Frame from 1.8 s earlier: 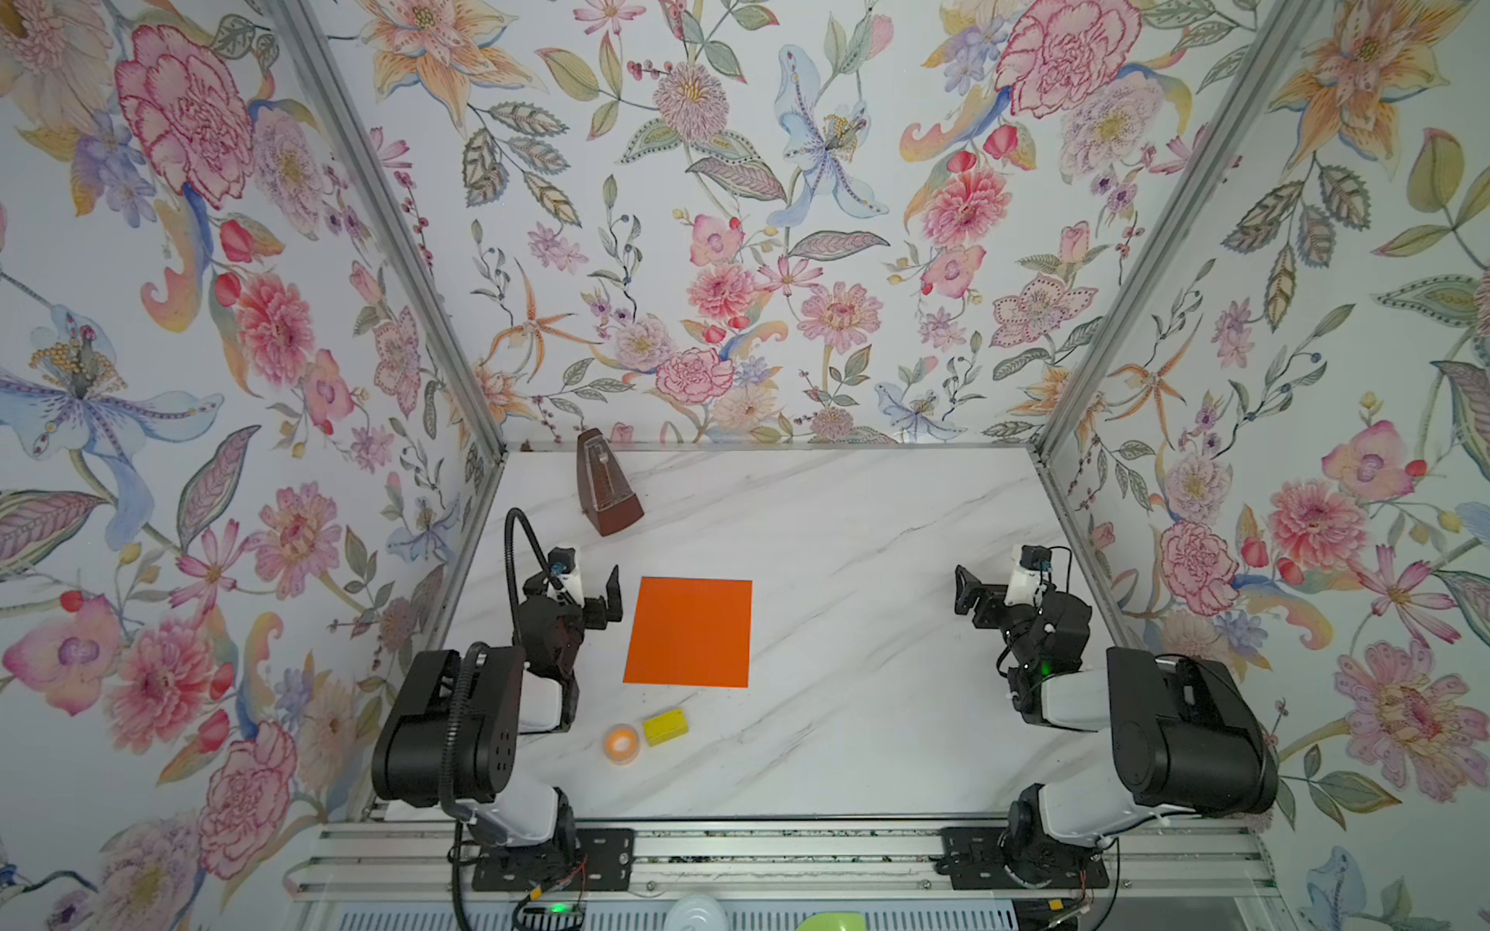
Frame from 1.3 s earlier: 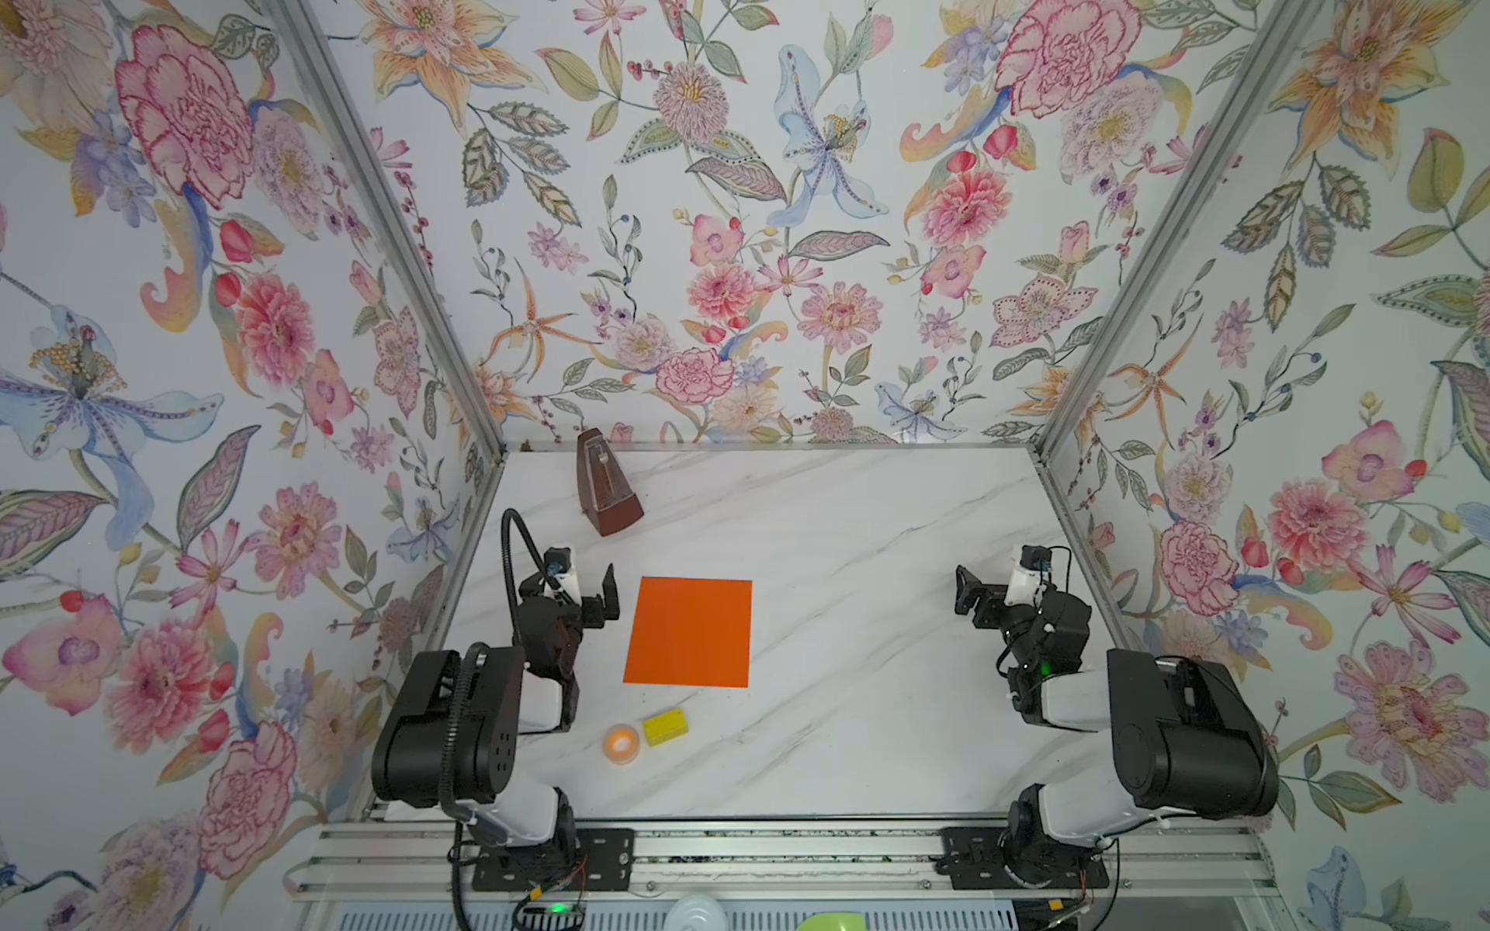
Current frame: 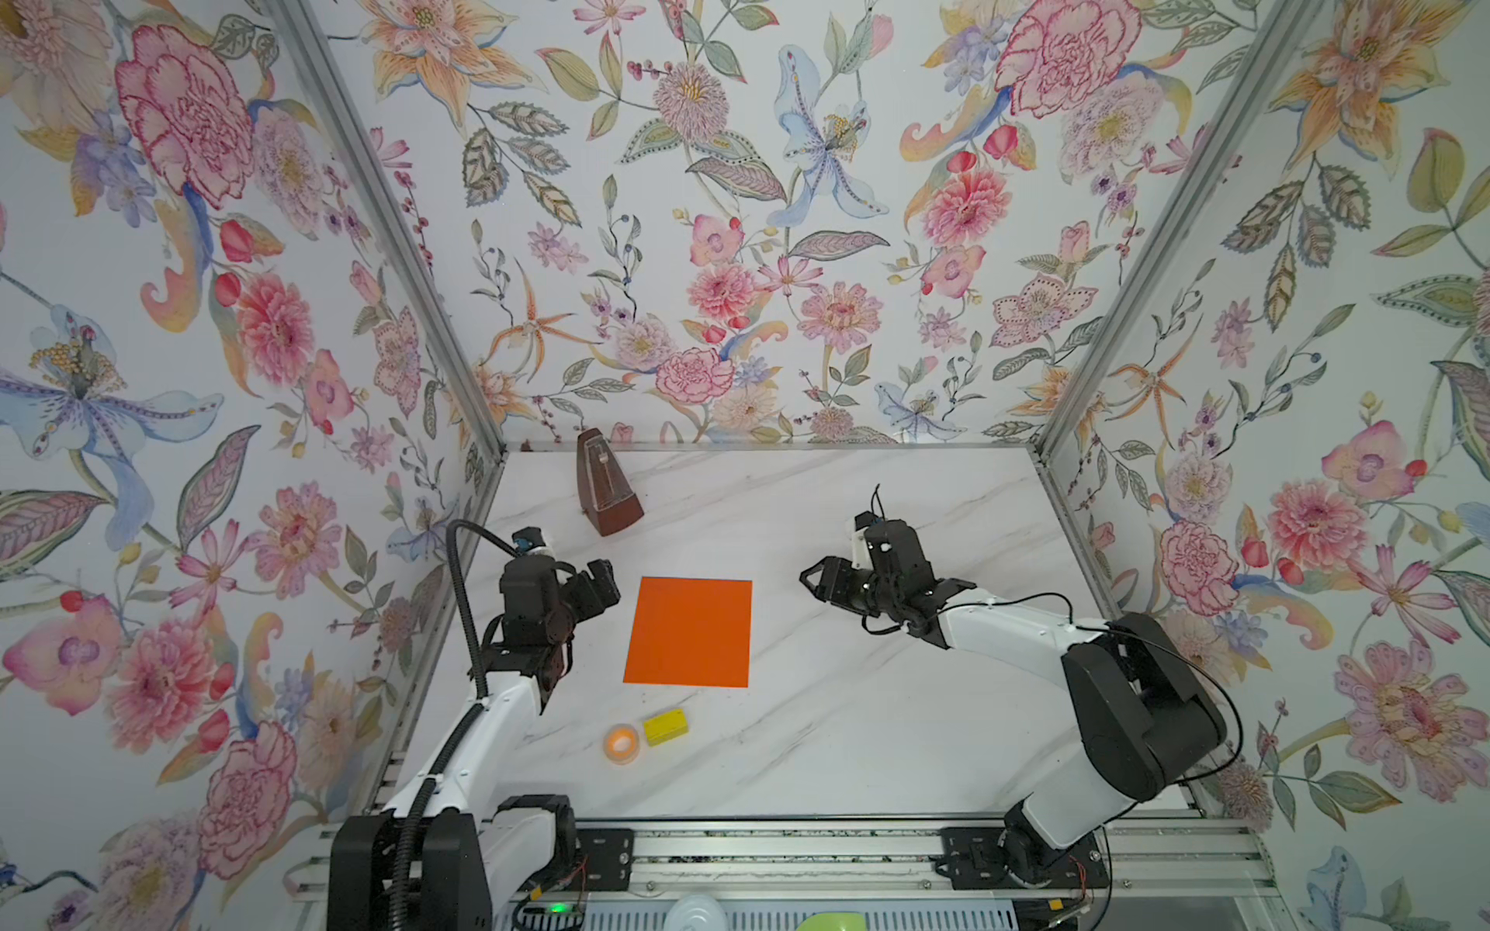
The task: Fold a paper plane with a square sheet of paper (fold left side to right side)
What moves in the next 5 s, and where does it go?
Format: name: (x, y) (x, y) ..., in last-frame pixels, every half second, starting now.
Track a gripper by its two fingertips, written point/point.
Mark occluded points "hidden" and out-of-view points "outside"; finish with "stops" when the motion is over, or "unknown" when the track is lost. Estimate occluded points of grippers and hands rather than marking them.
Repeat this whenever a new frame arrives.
orange square paper: (689, 631) (689, 631) (715, 636) (766, 650) (789, 658) (789, 659) (789, 659) (778, 651) (780, 646) (788, 645) (793, 646)
robot's left gripper: (561, 585)/(609, 565) (598, 609)/(642, 591) (617, 611)/(657, 597) (691, 621)/(717, 615) (745, 630)/(754, 629) stops
robot's right gripper: (801, 576)/(822, 585) (726, 614)/(743, 621) (742, 626)/(760, 634) (813, 646)/(833, 653) (827, 645)/(850, 653) (839, 647)/(866, 660) (820, 634)/(856, 651) (769, 623)/(799, 643) (774, 656)/(799, 681) (820, 634)/(837, 658) (836, 652)/(840, 656)

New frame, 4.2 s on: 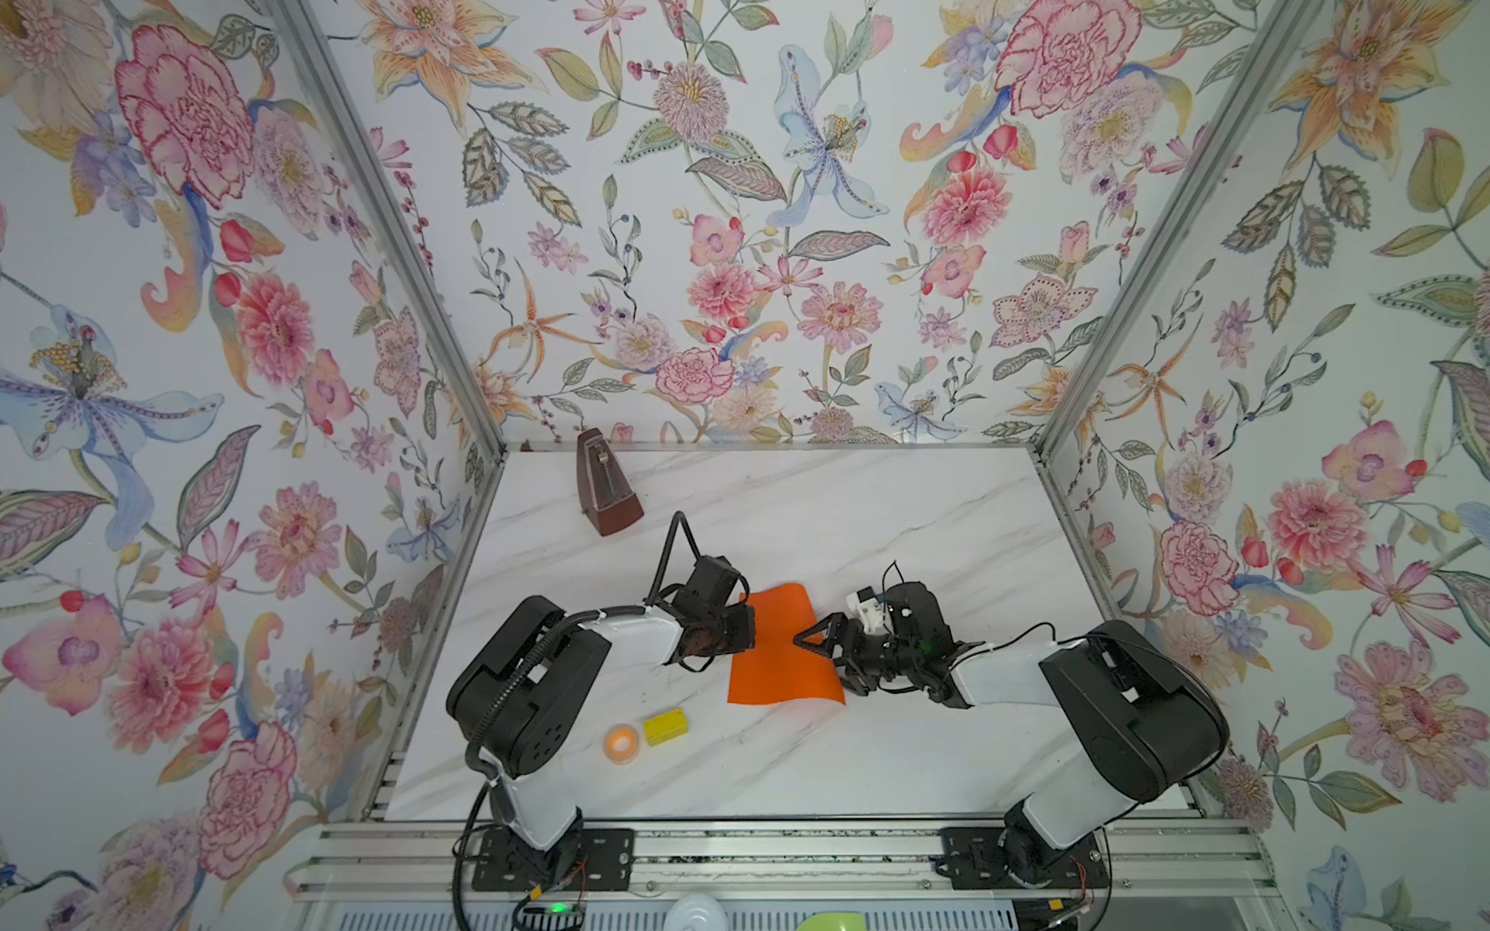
orange square paper: (785, 645) (790, 646) (795, 647) (825, 602) (861, 546) (849, 567) (843, 582) (842, 567) (840, 571) (833, 587) (809, 645)
robot's left gripper: (749, 635)/(749, 635) (749, 634)/(749, 634) (747, 636)/(747, 636) (717, 570)/(753, 570) (731, 542)/(762, 561) (760, 537)/(784, 570) (774, 553)/(780, 568) (775, 560)/(778, 567) (776, 570)/(776, 570) (784, 585)/(784, 585) (768, 662)/(768, 662)
robot's right gripper: (796, 642)/(818, 669) (829, 640)/(842, 657) (840, 655)/(841, 655) (863, 579)/(863, 579) (898, 568)/(899, 568) (916, 588)/(917, 588) (912, 595)/(912, 594) (914, 595)/(914, 594) (916, 592)/(916, 592) (897, 578)/(927, 555) (848, 593)/(881, 590)

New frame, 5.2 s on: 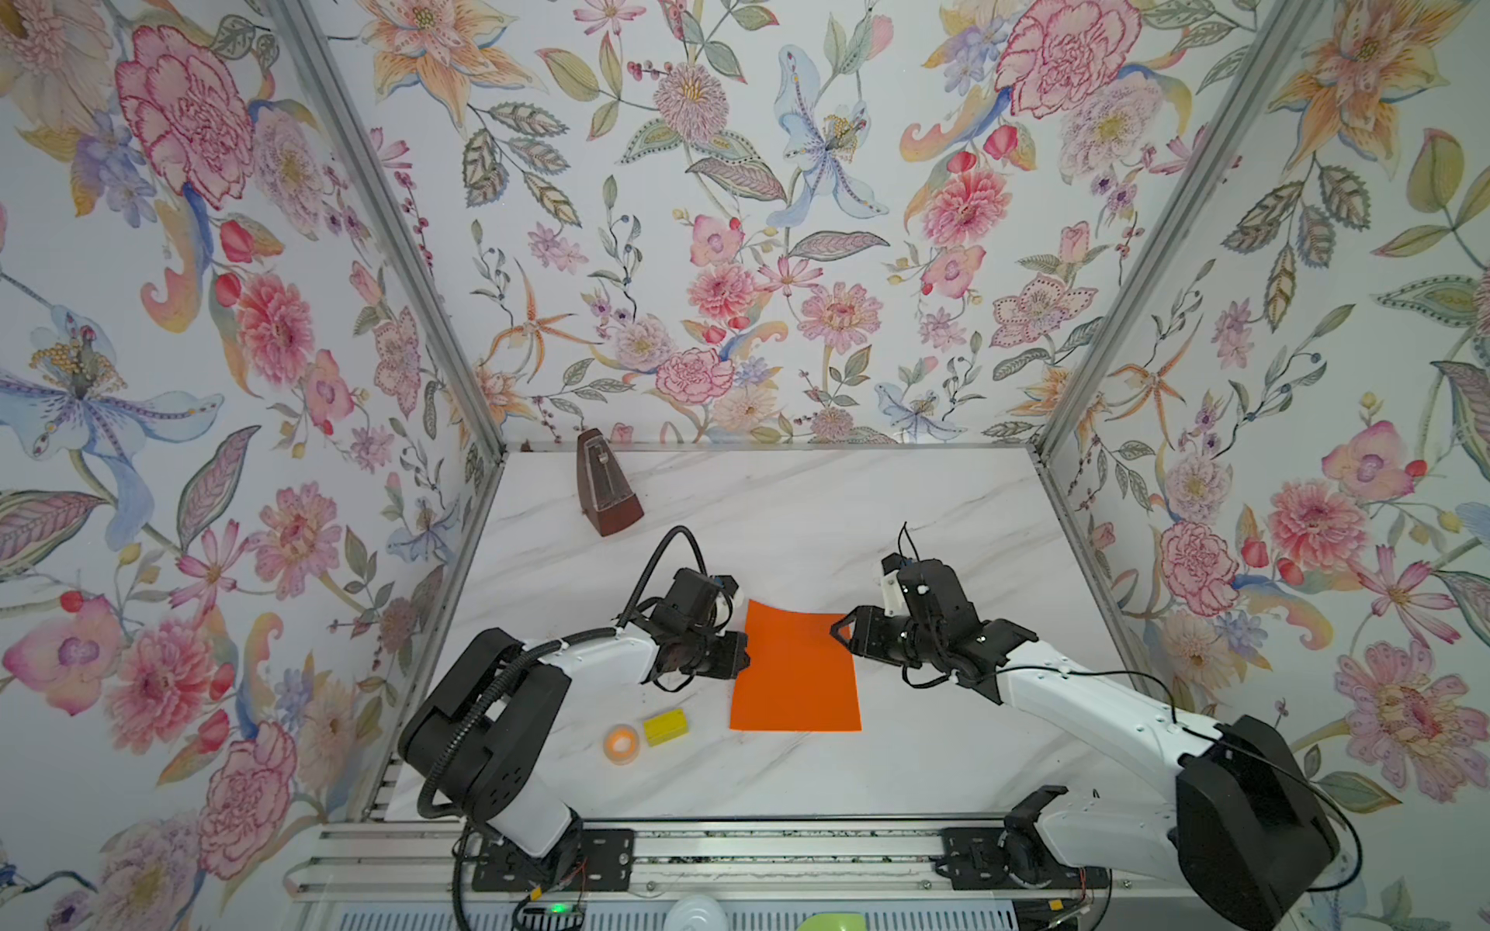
orange square paper: (794, 668) (759, 666) (758, 667) (762, 667) (782, 663) stops
robot's left gripper: (747, 661)/(747, 661) (712, 659)/(712, 659) (710, 662)/(710, 662) (717, 657)/(735, 659) (763, 648)/(790, 655) (774, 652)/(790, 654) stops
robot's right gripper: (832, 628)/(852, 634) (815, 656)/(818, 658) (806, 661)/(808, 663) stops

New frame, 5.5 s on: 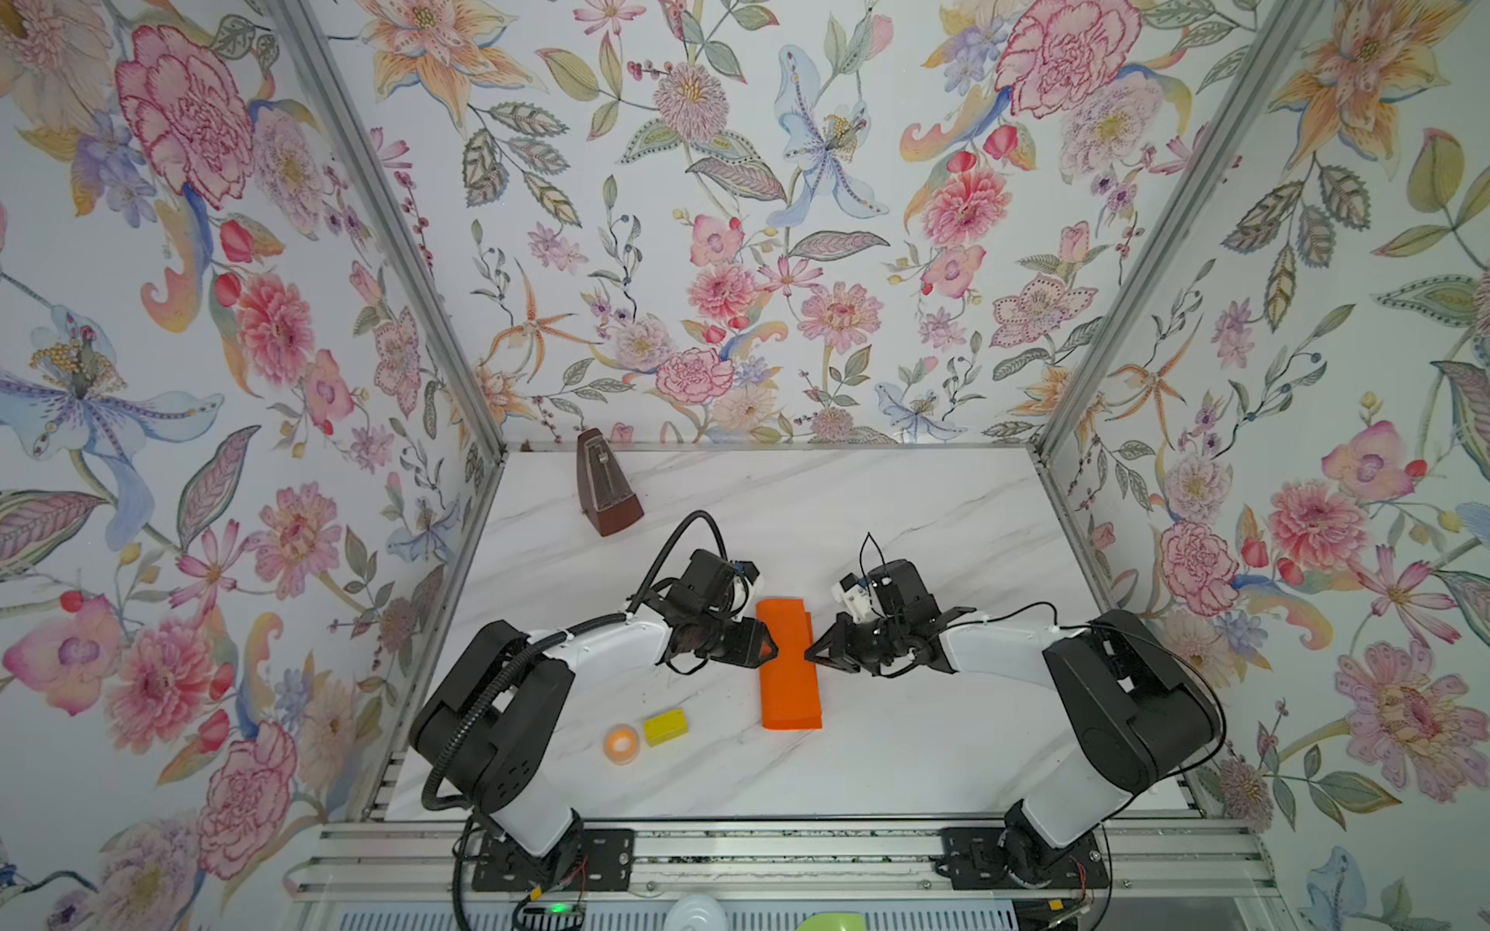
robot's left gripper: (757, 650)/(777, 653) (751, 660)/(775, 664) (754, 659)/(775, 663) (755, 658)/(776, 662) (756, 658)/(776, 661) (746, 655)/(767, 659) (769, 633)/(787, 638) (771, 664)/(779, 667) (760, 666)/(765, 668) (740, 662)/(744, 663) (768, 652)/(771, 653)

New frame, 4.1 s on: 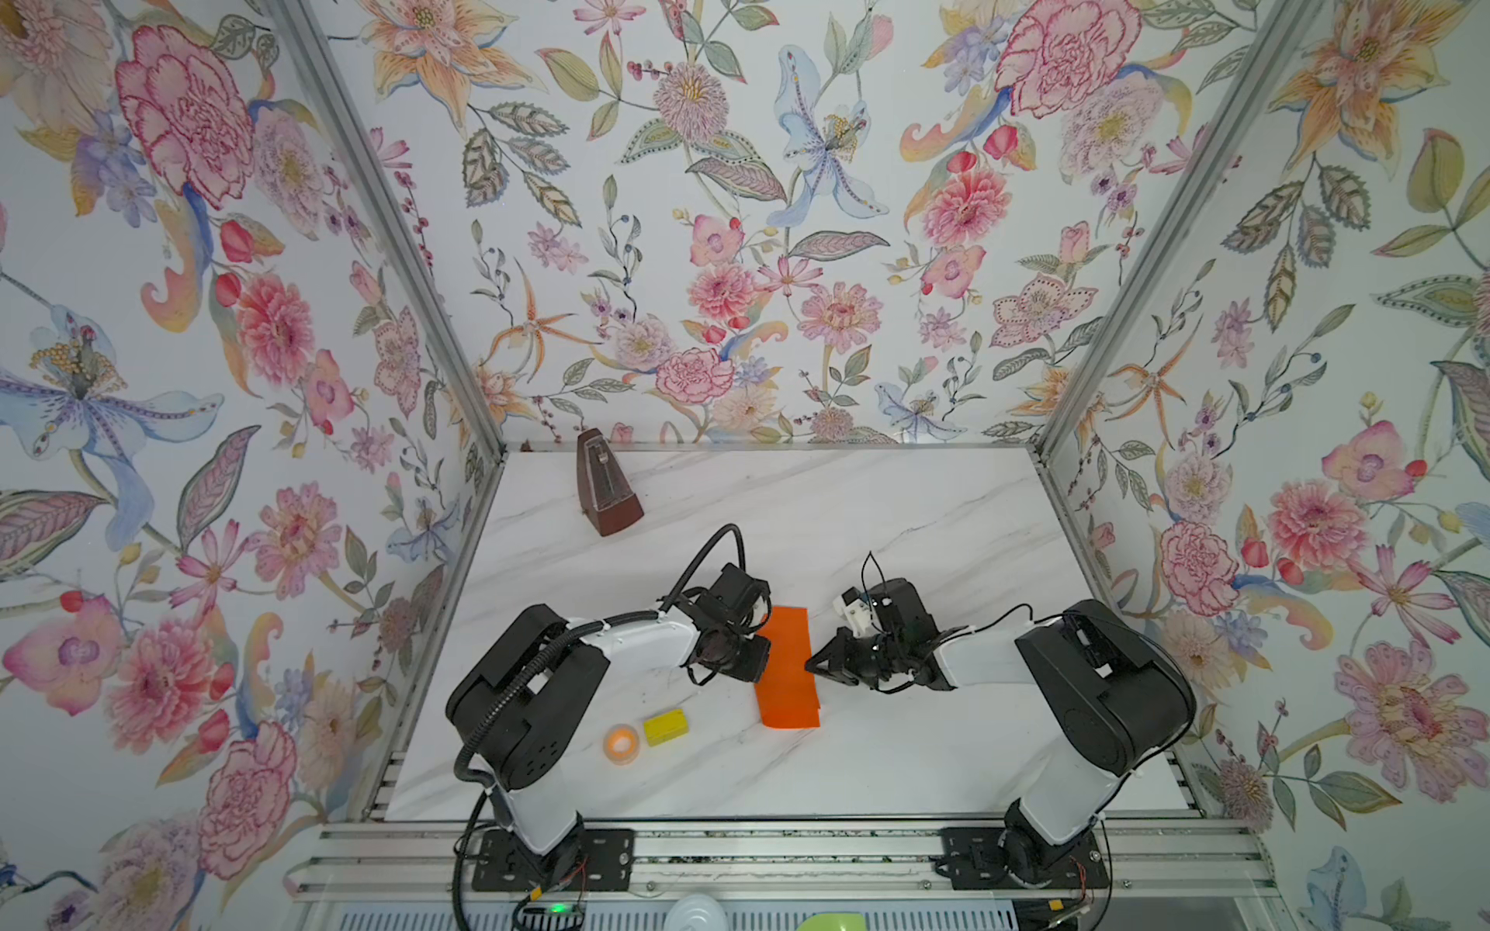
robot's left gripper: (754, 666)/(759, 667) (747, 658)/(751, 659) (763, 654)/(766, 655) (745, 645)/(745, 645) (762, 634)/(763, 634) (752, 635)/(752, 635) (758, 632)/(759, 632) (758, 627)/(758, 627) (742, 616)/(742, 616) (764, 620)/(764, 620) (752, 605)/(752, 605)

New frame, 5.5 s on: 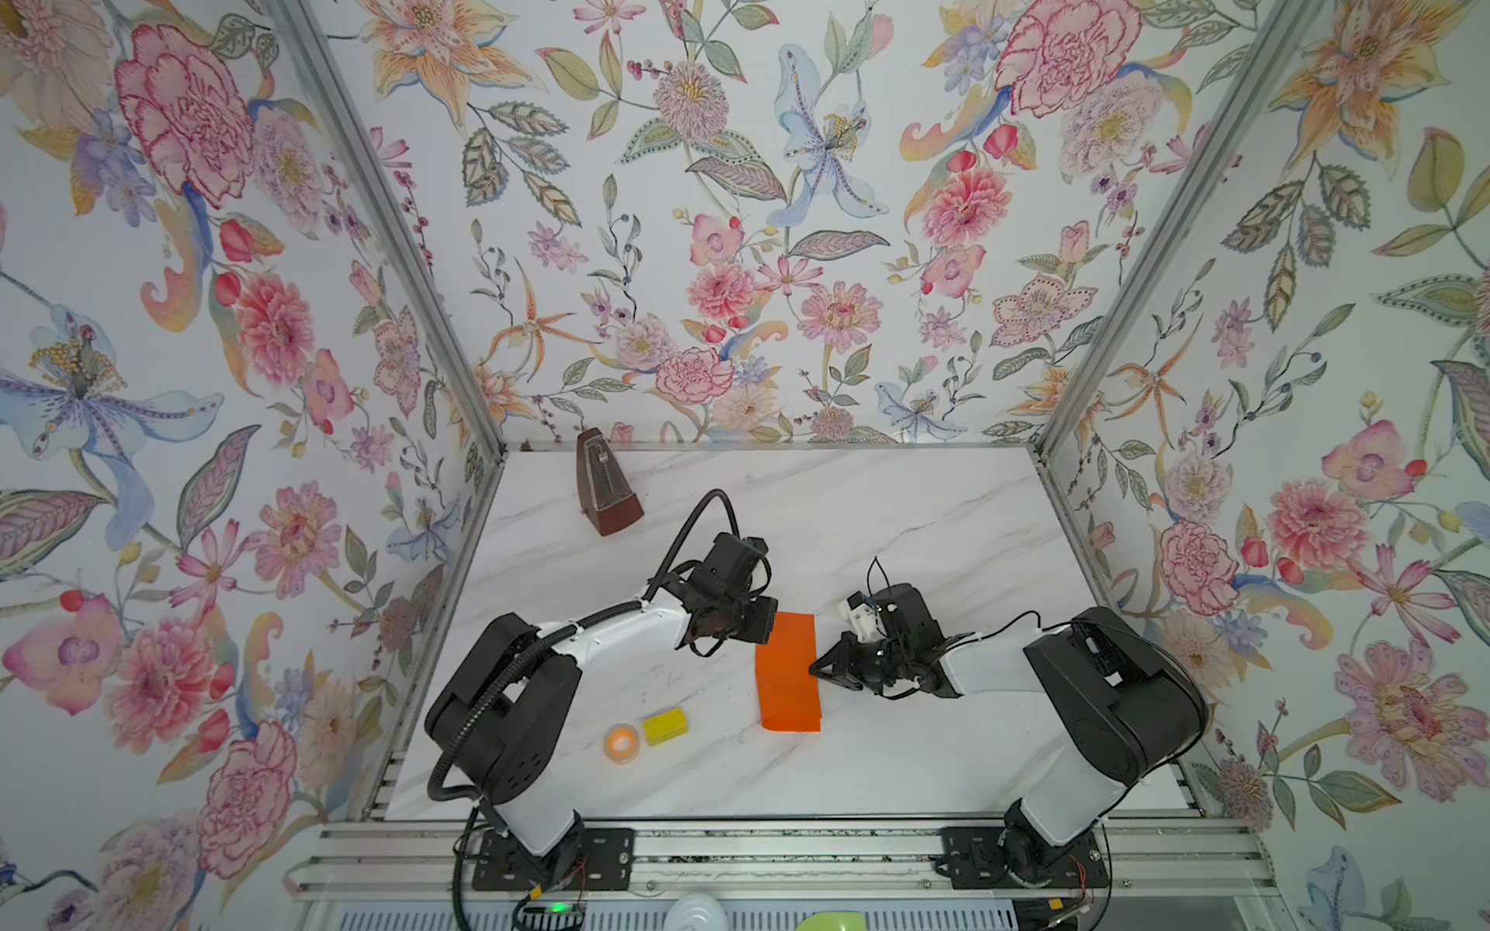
robot's left gripper: (767, 623)/(767, 623) (763, 685)/(763, 685) (746, 688)/(746, 688) (771, 686)/(771, 686) (757, 707)/(757, 707) (755, 702)/(755, 702) (770, 722)/(770, 722) (758, 731)/(758, 731) (743, 718)/(744, 719) (790, 711)/(808, 729) (793, 716)/(811, 735)

